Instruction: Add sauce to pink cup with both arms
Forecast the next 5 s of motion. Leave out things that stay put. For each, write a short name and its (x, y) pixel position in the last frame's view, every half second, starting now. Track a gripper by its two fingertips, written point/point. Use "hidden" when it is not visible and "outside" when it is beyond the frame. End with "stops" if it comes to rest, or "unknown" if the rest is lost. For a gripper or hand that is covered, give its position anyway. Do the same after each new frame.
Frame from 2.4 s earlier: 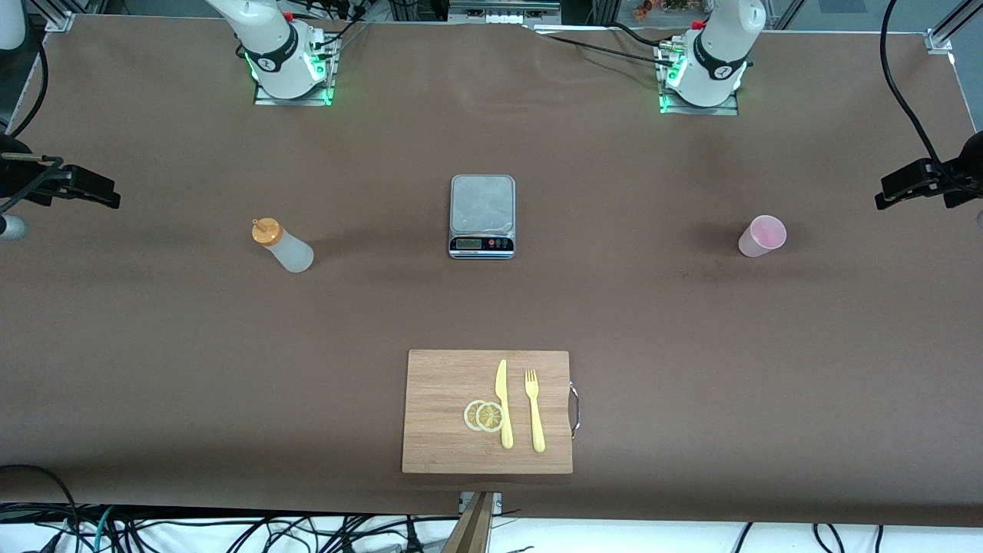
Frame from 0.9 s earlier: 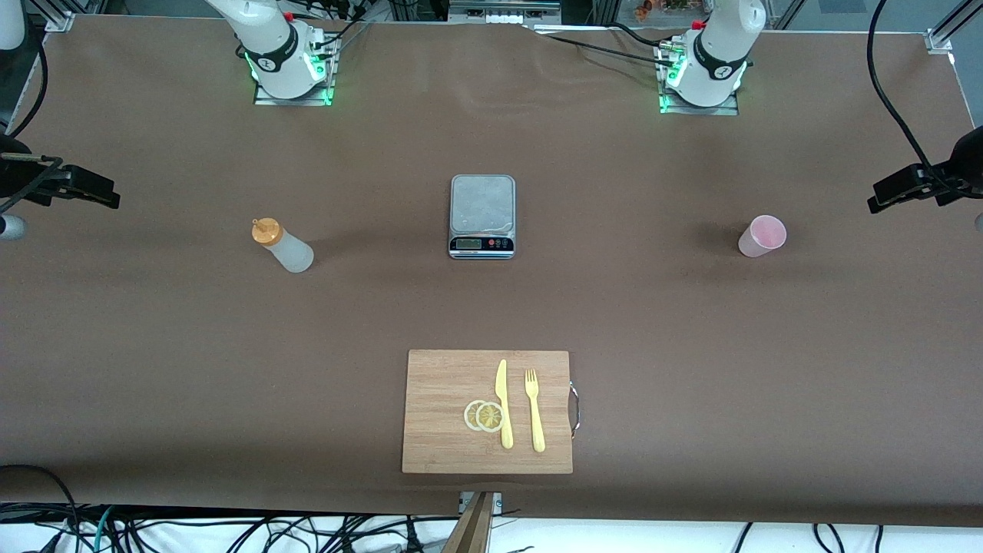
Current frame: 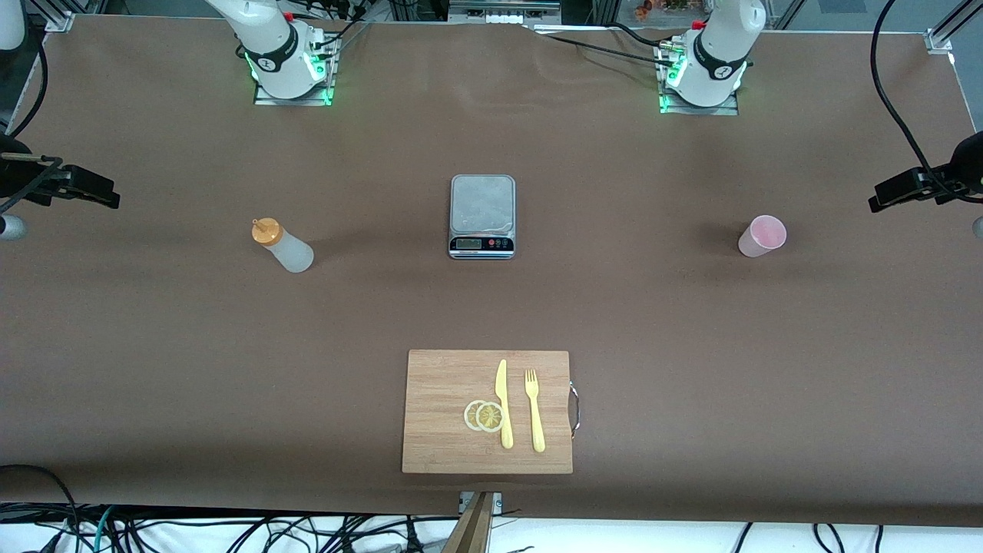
pink cup: (762, 235) (762, 235) (762, 235) (762, 235) (762, 235) (762, 235) (762, 235) (758, 235) (742, 234) hidden hidden
robot's left gripper: (873, 206)/(934, 197) (861, 203)/(918, 196) (825, 218)/(875, 212) (777, 229)/(822, 224) (740, 237)/(782, 233) (727, 237)/(767, 233) (724, 237)/(756, 234) (739, 237)/(743, 236) (736, 235)/(737, 235) (640, 212)/(642, 212) (528, 168)/(530, 168)

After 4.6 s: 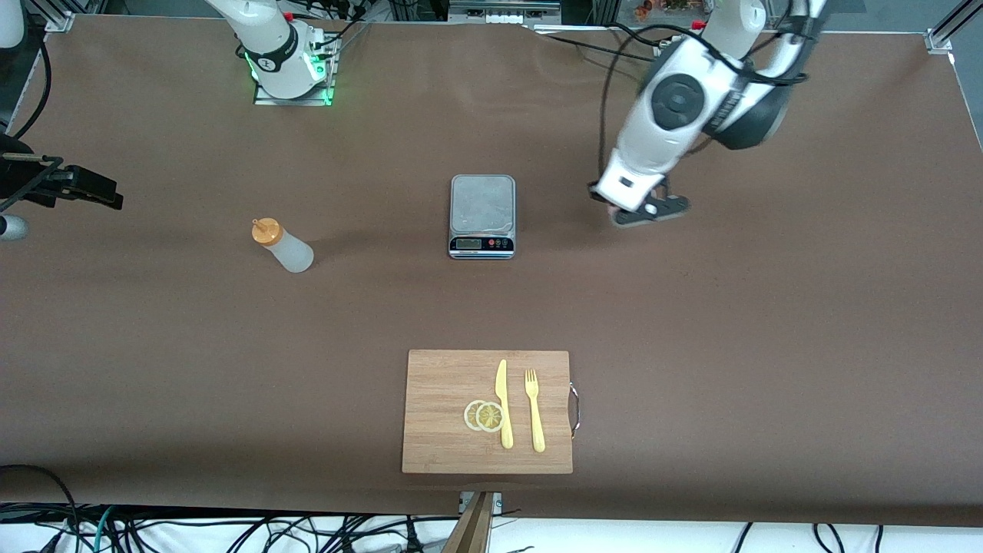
robot's left gripper: (615, 202)/(617, 202) (512, 164)/(513, 164) (477, 187)/(479, 186) (469, 197)/(471, 197) (462, 203)/(480, 194) (464, 208)/(503, 192) (546, 227)/(595, 213) (711, 292)/(763, 278) (834, 312)/(886, 298) (866, 284)/(923, 274) (880, 191)/(943, 185)
robot's right gripper: (55, 201)/(117, 204) (69, 209)/(129, 211) (68, 209)/(128, 211) (69, 211)/(129, 209) (63, 225)/(119, 205) (85, 248)/(124, 211) (134, 261)/(151, 217) (173, 261)/(176, 216) (202, 259)/(200, 214) (224, 264)/(221, 222) (251, 261)/(249, 221)

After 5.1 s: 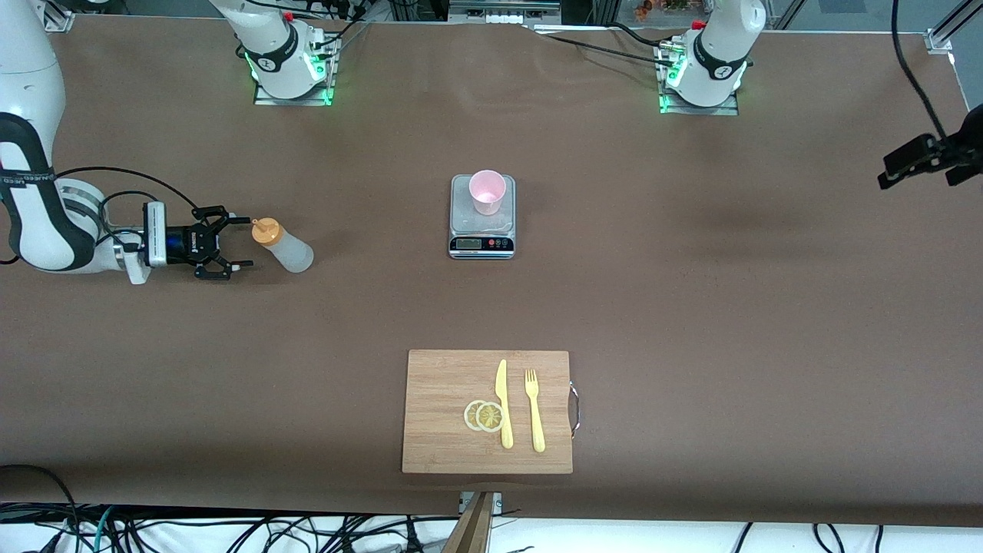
sauce bottle with orange cap: (284, 246) (284, 246) (284, 246) (283, 247) (274, 267) (289, 262) (332, 245) (363, 225) (390, 206) (410, 191) (418, 186)
robot's left gripper: (883, 183)/(947, 179) (897, 170)/(964, 171) (902, 171)/(969, 172) (905, 165)/(972, 165) (899, 159)/(965, 159) (862, 151)/(928, 152) stops
robot's right gripper: (253, 261)/(250, 222) (276, 260)/(273, 221) (295, 259)/(291, 222) (305, 248)/(303, 233) (298, 271)/(297, 261) (307, 270)/(307, 259) (344, 254)/(343, 243) (371, 236)/(371, 225) (408, 215)/(408, 205) (420, 205)/(421, 195) (423, 200)/(423, 191)

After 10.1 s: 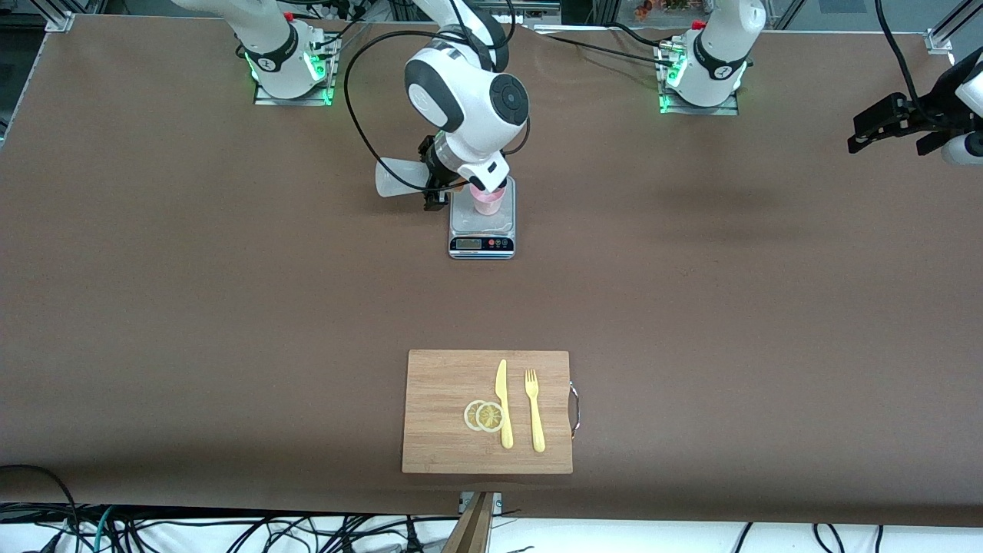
sauce bottle with orange cap: (421, 177) (423, 177) (422, 178) (420, 181) (419, 186) (415, 199) (393, 224) (358, 241) (313, 255) (277, 254) (253, 251)
robot's right gripper: (420, 193)/(419, 183) (422, 193)/(421, 183) (421, 193)/(420, 183) (417, 198)/(417, 188) (421, 200)/(420, 190) (424, 210)/(423, 200) (407, 230)/(406, 220) (371, 253)/(368, 243) (333, 264)/(329, 254) (299, 257)/(295, 248) (277, 249)/(273, 240)

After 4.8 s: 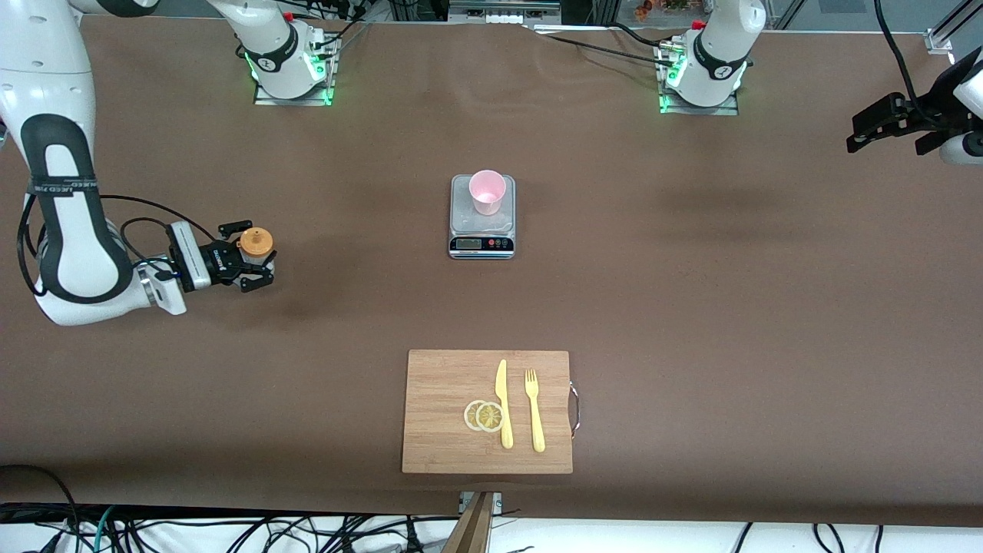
robot's right gripper: (283, 251)/(279, 242) (274, 247)/(271, 238) (274, 244)/(272, 236) (272, 246)/(269, 233) (258, 264)/(249, 226) (219, 274)/(214, 235) (169, 286)/(164, 242) (134, 288)/(132, 238) (159, 271)/(168, 224) (178, 257)/(206, 224) (179, 235)/(222, 221)

